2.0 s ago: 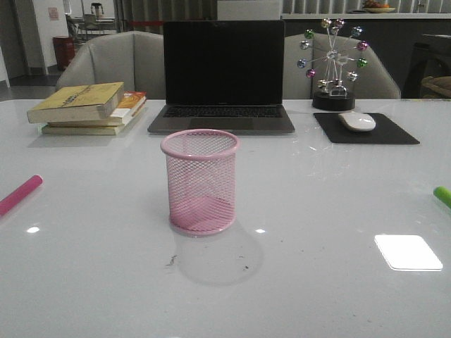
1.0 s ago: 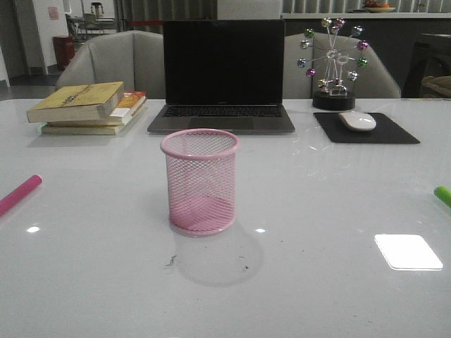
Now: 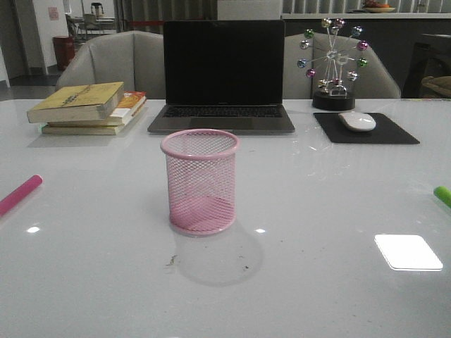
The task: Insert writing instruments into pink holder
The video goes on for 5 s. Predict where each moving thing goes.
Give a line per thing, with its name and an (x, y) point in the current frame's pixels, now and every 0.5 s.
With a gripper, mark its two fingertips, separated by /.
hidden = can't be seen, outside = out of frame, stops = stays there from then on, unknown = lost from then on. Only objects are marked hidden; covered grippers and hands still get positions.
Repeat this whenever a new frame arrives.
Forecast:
green pen: (447, 199) (447, 199) (447, 199) (447, 199) (447, 199) (407, 150) (357, 88) (213, 54) (199, 133) (196, 167) (196, 167)
robot's right gripper: outside outside outside (444, 194)/outside (431, 211)/outside (442, 213)/outside (341, 68)/(362, 68) outside (179, 100)/(203, 98) (191, 24)/(229, 26) outside

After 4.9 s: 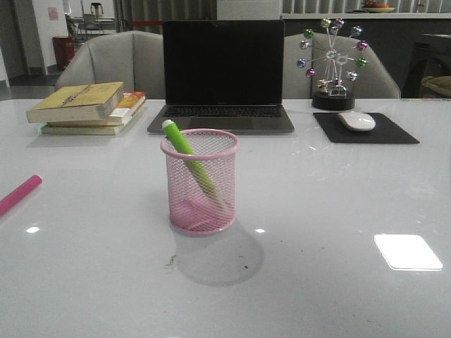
green pen: (196, 167) (196, 167) (196, 167) (196, 167) (196, 167) (196, 167) (196, 167) (196, 167) (196, 167) (196, 167) (206, 165)
pink pen: (13, 199) (13, 199) (13, 199) (13, 199) (13, 199) (10, 200) (4, 190) (59, 112) (158, 44) (213, 92) (217, 114)
robot's left gripper: outside outside outside outside/(22, 179) (4, 179)/(39, 181) (3, 194)/(31, 196) (6, 196)/(20, 197) (37, 66)/(52, 66) outside (232, 62)/(249, 65) (233, 91)/(249, 95)

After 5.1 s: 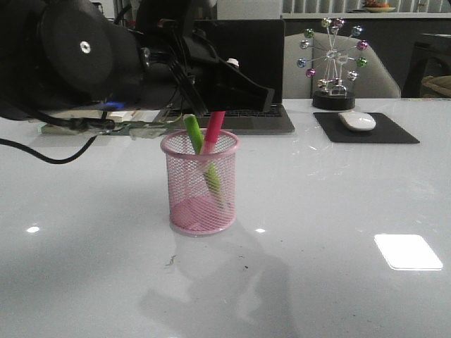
green pen: (208, 165) (201, 165) stops
pink pen: (216, 116) (211, 155) (209, 170) stops
robot's left gripper: (231, 88)/(251, 93) (217, 39)/(252, 42) (37, 48)/(66, 63) outside outside outside outside outside outside outside outside

